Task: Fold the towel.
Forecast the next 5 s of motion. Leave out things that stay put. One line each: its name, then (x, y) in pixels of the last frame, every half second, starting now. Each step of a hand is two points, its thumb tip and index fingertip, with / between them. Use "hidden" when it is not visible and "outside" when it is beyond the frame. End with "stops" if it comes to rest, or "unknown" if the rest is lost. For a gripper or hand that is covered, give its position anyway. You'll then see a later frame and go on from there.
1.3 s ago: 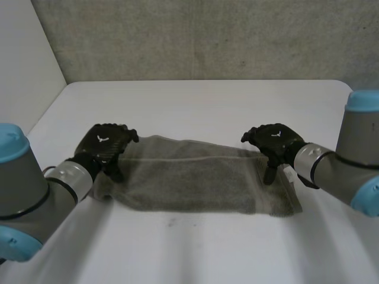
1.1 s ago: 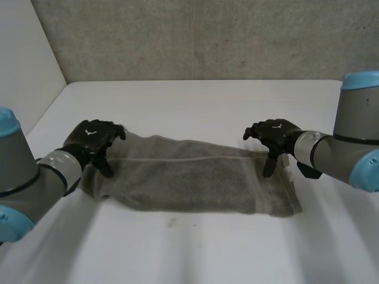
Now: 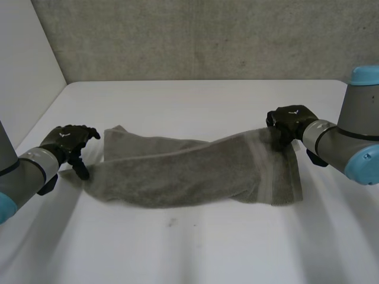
gray towel: (194, 168) (195, 167) (198, 164) (194, 128) (188, 81) (182, 26) (185, 66) (189, 130) (194, 142) (199, 153) (203, 162)
left hand: (86, 177)/(98, 138) (87, 180)/(99, 146) (87, 178)/(94, 160) (54, 103)/(59, 89) (21, 28)/(25, 15) outside outside (86, 154)/(99, 128) (92, 150)/(105, 128) (99, 146)/(110, 128) (107, 142)/(116, 126)
right hand: (278, 147)/(269, 128) (285, 147)/(274, 129) (292, 143)/(279, 124) (329, 80)/(319, 63) (364, 18)/(358, 3) outside outside (278, 169)/(263, 143) (286, 162)/(271, 139) (293, 155)/(278, 135) (298, 148)/(283, 132)

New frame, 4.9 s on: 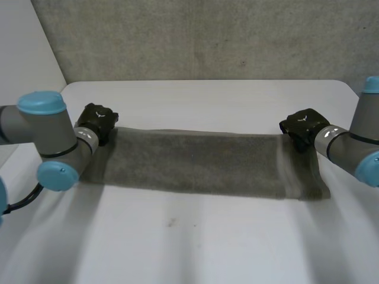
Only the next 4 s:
gray towel: (203, 163) (204, 160) (204, 160) (212, 161) (227, 162) (240, 165) (198, 170) (197, 170) (192, 176)
left hand: (104, 143)/(114, 128) (115, 141)/(125, 119) (109, 148)/(122, 105) (104, 155)/(115, 103) (105, 165)/(114, 110) (101, 164)/(110, 110) (99, 165)/(107, 111) (101, 166)/(110, 112) (103, 166)/(112, 112)
right hand: (300, 150)/(284, 133) (294, 148)/(280, 125) (300, 156)/(282, 116) (321, 167)/(303, 132) (351, 182)/(336, 161) (314, 125)/(302, 109) (151, 212)/(127, 192) (249, 185)/(221, 154) (212, 151)/(197, 134)

